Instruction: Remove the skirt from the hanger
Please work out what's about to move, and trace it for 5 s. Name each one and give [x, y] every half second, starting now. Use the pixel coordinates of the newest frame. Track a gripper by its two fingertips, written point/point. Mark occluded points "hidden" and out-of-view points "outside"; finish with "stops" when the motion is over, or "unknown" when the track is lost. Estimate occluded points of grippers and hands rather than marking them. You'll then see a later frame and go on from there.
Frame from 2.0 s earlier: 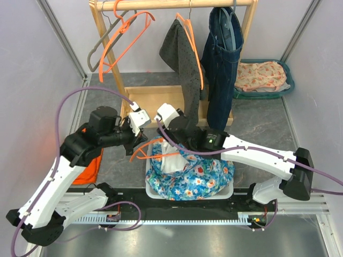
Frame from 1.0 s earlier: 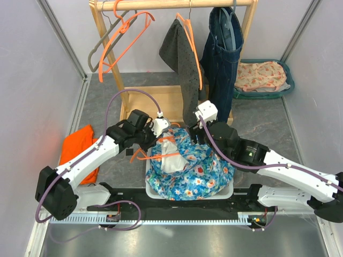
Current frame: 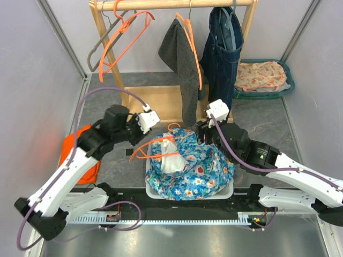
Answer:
blue floral skirt: [189, 168] [189, 168] [188, 163] [185, 149] [178, 145] [181, 148] [221, 151] [215, 157] [202, 158] [192, 163] [182, 167]
orange plastic hanger: [169, 143] [169, 143] [168, 136] [161, 115] [150, 114] [149, 117] [136, 126] [122, 89] [109, 54] [119, 47] [129, 40]
robot's left gripper: [145, 128]/[149, 134] [148, 140]/[151, 147] [152, 139]/[152, 139] [145, 112]/[145, 112] [122, 117]/[122, 117] [122, 111]/[122, 111] [103, 125]/[103, 125] [99, 93]/[99, 93] [75, 59]/[75, 59] [109, 55]/[109, 55] [110, 48]/[110, 48]
robot's right gripper: [193, 127]/[207, 120] [195, 126]/[209, 119] [195, 126]/[209, 120] [197, 125]/[210, 119] [201, 123]/[214, 117] [205, 123]/[205, 123] [256, 118]/[256, 118] [217, 126]/[217, 126] [172, 133]/[172, 133] [177, 136]/[177, 136] [194, 156]/[194, 156]

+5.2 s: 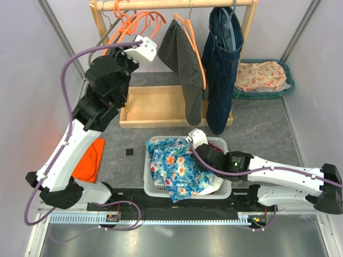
blue floral skirt: [178, 169] [173, 170] [170, 171] [171, 171] [174, 171] stops
orange plastic hanger: [133, 37] [140, 37] [145, 36] [140, 37] [137, 37] [137, 38] [138, 38] [141, 38] [143, 39] [140, 39] [139, 39]
gray dotted skirt: [185, 66] [185, 66] [187, 67] [185, 68] [185, 70] [185, 70] [183, 69] [185, 64] [190, 68] [187, 68] [178, 70]
light orange hanger with metal hook: [192, 44] [192, 44] [192, 44] [190, 45] [189, 45] [188, 44] [186, 43] [187, 41] [189, 42] [189, 41] [179, 42]
robot's left gripper: [117, 47]/[117, 47] [132, 41]/[132, 41] [138, 47]/[138, 47] [124, 40]/[141, 55] [144, 35]/[167, 51] [174, 41]/[194, 54] [183, 51]/[184, 51] [181, 49]/[181, 49] [182, 49]/[192, 56] [189, 48]/[189, 48] [179, 46]/[179, 46]
robot's right gripper: [197, 158]/[197, 158] [189, 168]/[189, 168] [186, 171]/[186, 171] [187, 170]/[192, 168] [192, 167]/[207, 161] [199, 151]/[215, 145] [197, 148]/[212, 141] [199, 145]/[213, 138] [199, 144]/[213, 138] [202, 143]/[215, 138] [198, 144]/[212, 137]

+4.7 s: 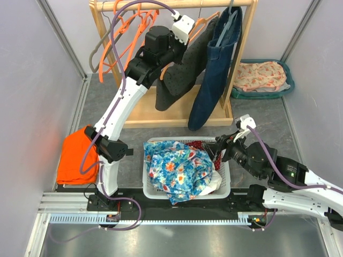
orange plastic hanger: [139, 39] [139, 39] [144, 39] [146, 39] [143, 39] [143, 40] [146, 41] [143, 40] [147, 37] stops
gray dotted skirt: [185, 67] [173, 73] [154, 71] [162, 86] [166, 93] [170, 97] [183, 96] [233, 108] [298, 165] [229, 127] [208, 146]
light orange hanger with metal hook: [189, 40] [172, 44] [143, 48] [155, 62] [159, 66] [161, 70] [168, 67] [161, 63] [155, 57] [156, 49] [163, 41]
blue denim skirt: [216, 67] [216, 67] [224, 64] [224, 65] [225, 65] [224, 66] stops
robot's left gripper: [186, 47]/[186, 47] [166, 56]/[166, 56] [131, 70]/[131, 70] [147, 84]/[147, 84] [143, 83]/[143, 83] [145, 85]/[145, 85] [151, 85]/[151, 85] [162, 63]/[162, 63] [154, 63]/[154, 63] [152, 60]/[152, 60] [158, 43]/[158, 43]
robot's right gripper: [201, 144]/[214, 138] [192, 145]/[207, 137] [171, 141]/[180, 127] [148, 122]/[158, 109] [148, 118]/[156, 108] [163, 107]/[167, 98] [176, 94]/[176, 94] [222, 91]/[222, 91] [277, 102]/[277, 102] [226, 102]/[226, 101] [187, 111]/[187, 111]

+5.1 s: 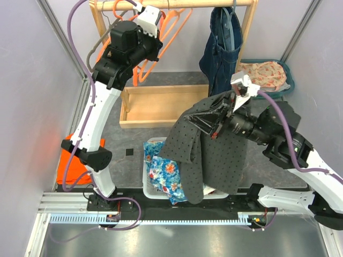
orange plastic hanger: [146, 39] [144, 39] [142, 37] [144, 36] [143, 37] [140, 38] [140, 39] [141, 40] [138, 40] stops
gray dotted skirt: [206, 148] [190, 148] [187, 151] [182, 154] [176, 162] [179, 166] [183, 166] stops
robot's left gripper: [161, 44]/[161, 44] [158, 41]/[158, 41] [160, 46]/[160, 46] [147, 50]/[164, 55] [139, 46]/[160, 56] [163, 78]/[178, 94] [169, 121]/[178, 138] [169, 105]/[181, 123] [167, 101]/[180, 119] [173, 75]/[189, 91] [165, 71]/[184, 87]
robot's right gripper: [185, 114]/[185, 114] [178, 122]/[178, 122] [178, 125]/[178, 125] [182, 137]/[182, 137] [185, 162]/[185, 162] [191, 179]/[191, 179] [189, 180]/[204, 179] [208, 170]/[223, 170] [196, 143]/[197, 143] [191, 161]/[199, 159] [198, 70]/[223, 66]

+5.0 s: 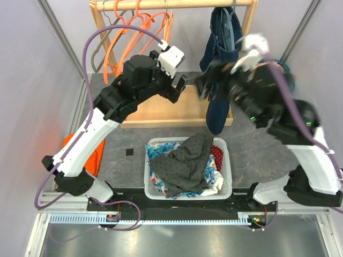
blue denim skirt: [221, 67] [221, 67] [221, 67] [220, 66] [217, 64] [216, 62] [215, 90] [209, 122] [208, 125] stops
blue-gray plastic hanger: [230, 27] [230, 27] [230, 27] [229, 27] [226, 27] [224, 26] [219, 61] [223, 106] [218, 108] stops
robot's left gripper: [166, 71]/[184, 87] [156, 75]/[174, 90] [155, 77]/[173, 91] [154, 78]/[172, 93] [152, 77]/[170, 91] [152, 77]/[171, 91] [152, 76]/[171, 91] [156, 60]/[173, 82] [172, 71]/[183, 93] [181, 74]/[186, 90] [184, 82]/[184, 82]
robot's right gripper: [193, 78]/[217, 74] [213, 35]/[239, 32] [226, 24]/[250, 23] [222, 31]/[233, 31] [226, 32]/[228, 32] [224, 25]/[226, 25] [230, 73]/[231, 73] [233, 113]/[234, 111] [229, 115]/[230, 113] stops

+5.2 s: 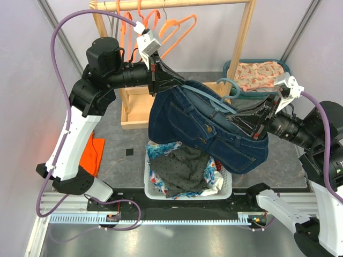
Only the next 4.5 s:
blue denim skirt: [206, 126] [199, 128] [192, 129] [182, 124] [191, 137] [179, 151] [176, 163] [177, 167] [177, 173] [177, 175]
blue-gray plastic hanger: [217, 107] [218, 108] [223, 110] [249, 121] [246, 96] [242, 95] [240, 91] [237, 89] [224, 74] [214, 58]
robot's left gripper: [184, 80]/[184, 80] [202, 84]/[202, 85] [200, 91]/[200, 92] [165, 71]/[166, 72] [174, 83]/[174, 85] [163, 113]/[163, 115] [204, 117]/[204, 118] [198, 135]/[198, 136] [181, 152]/[182, 152] [179, 160]/[179, 162]
robot's right gripper: [227, 115]/[228, 113] [221, 110]/[222, 108] [221, 108]/[222, 107] [262, 133]/[264, 131] [247, 94]/[249, 93] [241, 88]/[243, 88] [239, 85]/[241, 85] [236, 84]/[238, 84] [223, 68]/[225, 69] [214, 50]/[216, 51]

